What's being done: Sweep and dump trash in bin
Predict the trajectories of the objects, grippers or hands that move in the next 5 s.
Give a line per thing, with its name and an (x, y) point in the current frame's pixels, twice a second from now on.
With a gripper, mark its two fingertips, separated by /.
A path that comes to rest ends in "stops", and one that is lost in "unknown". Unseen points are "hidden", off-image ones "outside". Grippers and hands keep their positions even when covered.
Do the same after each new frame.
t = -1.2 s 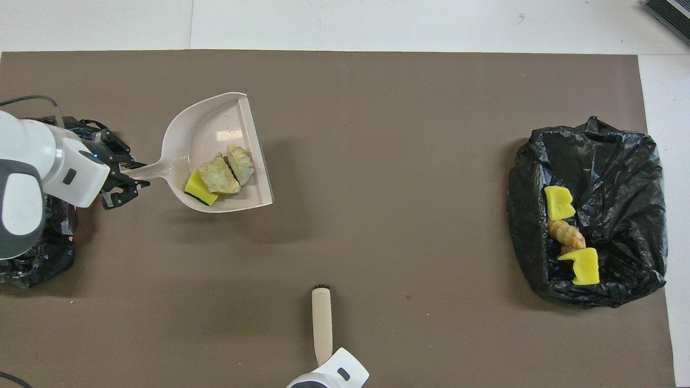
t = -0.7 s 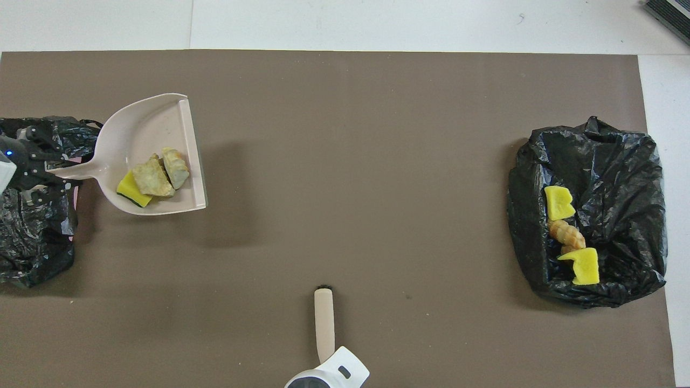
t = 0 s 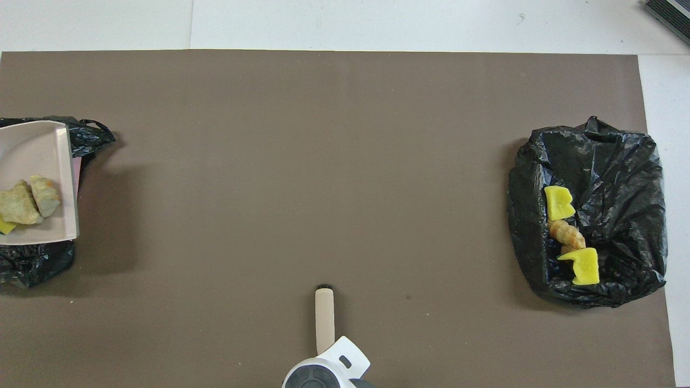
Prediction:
beige dustpan: (17, 184) (0, 190) (0, 185) (0, 178) hidden hidden hidden (1, 174) (18, 172) (131, 162) (196, 166)
smaller tan scrap: (44, 195) (0, 198) (16, 189) (38, 181) (39, 181) (39, 181) (39, 181) (39, 181) hidden hidden hidden
robot's left gripper: outside outside outside outside outside outside outside outside outside (56, 196)/(47, 181) (149, 214)/(137, 203)
robot's right gripper: (342, 385)/(308, 385) (369, 315)/(325, 307) (447, 261)/(398, 255) (515, 228)/(461, 223) (557, 209)/(499, 201) (573, 198)/(514, 188) (574, 198)/(515, 187) (587, 194)/(528, 185) (599, 193)/(540, 184) (604, 191)/(545, 186) (605, 191)/(546, 185)

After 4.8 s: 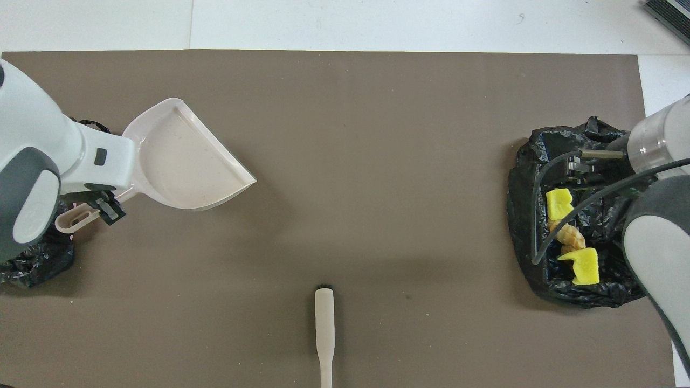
beige dustpan: (175, 165) (238, 167) (272, 164) (310, 174) (318, 180) (323, 186) stops
robot's left gripper: (118, 209)/(107, 196) (199, 222)/(185, 214) (258, 217)/(243, 213) (314, 220)/(300, 219) (331, 228)/(315, 228) (314, 197)/(273, 202) (234, 163)/(190, 166) (146, 149)/(97, 150) (88, 163)/(33, 160) (71, 184)/(12, 177) (65, 189)/(5, 178)

